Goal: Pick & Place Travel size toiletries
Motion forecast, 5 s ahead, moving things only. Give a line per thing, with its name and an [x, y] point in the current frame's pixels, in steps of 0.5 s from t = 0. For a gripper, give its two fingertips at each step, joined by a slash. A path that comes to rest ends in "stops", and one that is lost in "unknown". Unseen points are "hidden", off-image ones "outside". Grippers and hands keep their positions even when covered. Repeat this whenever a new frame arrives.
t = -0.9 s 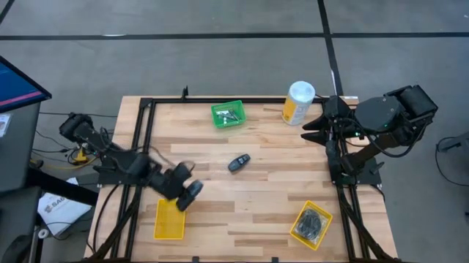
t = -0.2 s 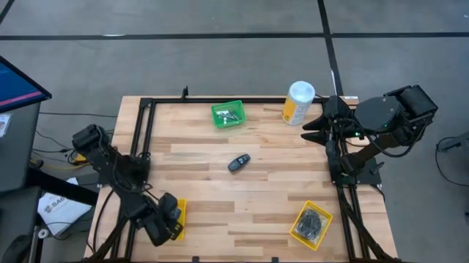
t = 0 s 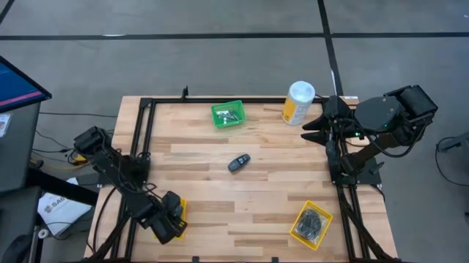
dark gray toiletry bottle: [239, 163] [239, 163] [239, 163] [239, 163] [239, 163] [239, 163] [240, 164] [239, 164] [237, 164] [224, 169] [199, 194]
robot's left gripper: [168, 218]/[176, 224] [166, 216]/[178, 225] [189, 183]/[197, 190] [229, 147]/[234, 153] [241, 152]/[245, 160] [242, 152]/[249, 163] [240, 159]/[246, 169] [238, 162]/[243, 169] [236, 160]/[241, 167] [223, 167]/[228, 175] [198, 192]/[203, 199]
robot's right gripper: [300, 136]/[301, 129] [300, 136]/[301, 129] [300, 136]/[301, 129] [337, 110]/[338, 104] [363, 108]/[363, 108] [340, 135]/[340, 135] [316, 161]/[316, 161] [309, 173]/[309, 173] [304, 185]/[304, 185] stops

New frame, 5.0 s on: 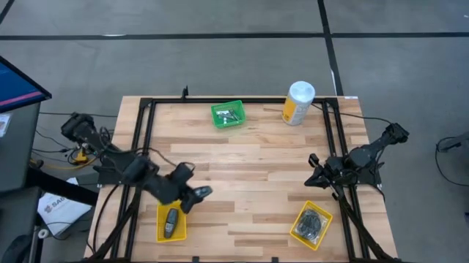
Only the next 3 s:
dark gray toiletry bottle: [199, 194] hidden hidden hidden [178, 221] stops
robot's left gripper: [198, 192]/[203, 199] [173, 217]/[179, 222] [166, 223]/[173, 230] [166, 220]/[174, 227] [171, 211]/[180, 222] [154, 146]/[151, 155] [155, 167]/[153, 169]

